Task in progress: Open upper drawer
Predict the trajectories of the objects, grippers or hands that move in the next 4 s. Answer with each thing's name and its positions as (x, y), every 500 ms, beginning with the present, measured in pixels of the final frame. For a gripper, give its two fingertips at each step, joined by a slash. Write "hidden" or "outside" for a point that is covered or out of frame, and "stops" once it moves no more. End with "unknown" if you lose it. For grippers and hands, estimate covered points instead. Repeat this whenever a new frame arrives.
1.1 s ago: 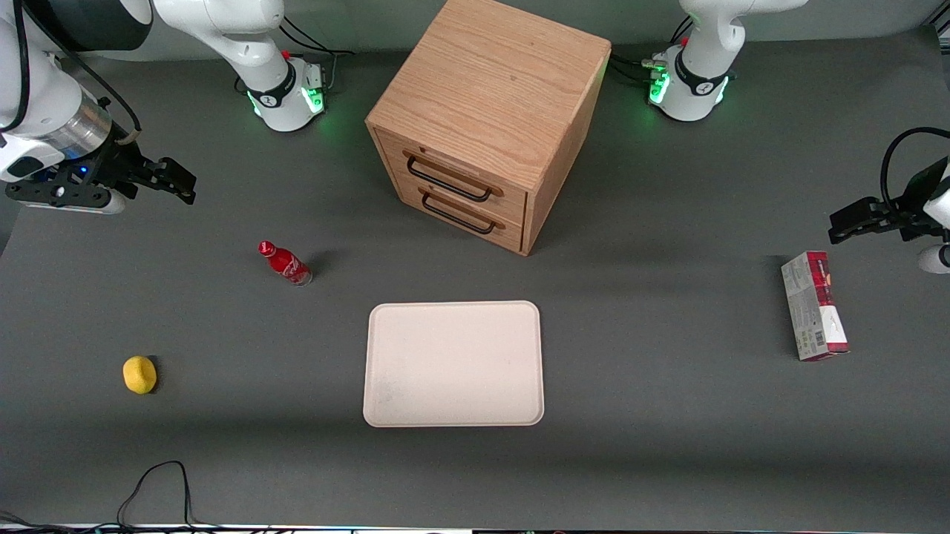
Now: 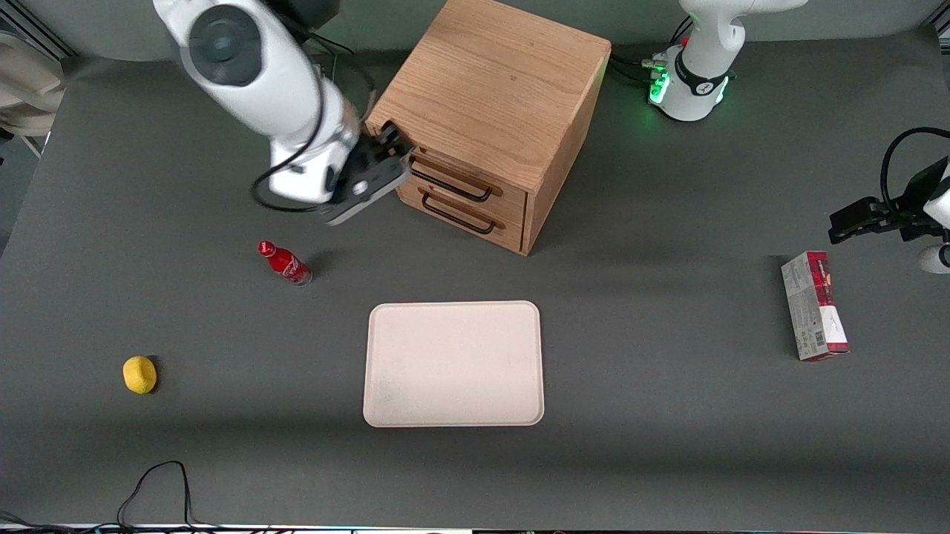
upper wooden drawer with black handle: (477, 131) (477, 131) (477, 131) (477, 131) (477, 131) (460, 162) (445, 188) (436, 205) (427, 222)
left gripper: (413, 150)/(401, 131) (445, 145)/(423, 130) (453, 161)/(431, 147) (452, 169)/(434, 157) (448, 177)/(439, 169) (430, 218)/(424, 212) (386, 253)/(380, 243) (331, 275)/(326, 259) (276, 298)/(271, 275)

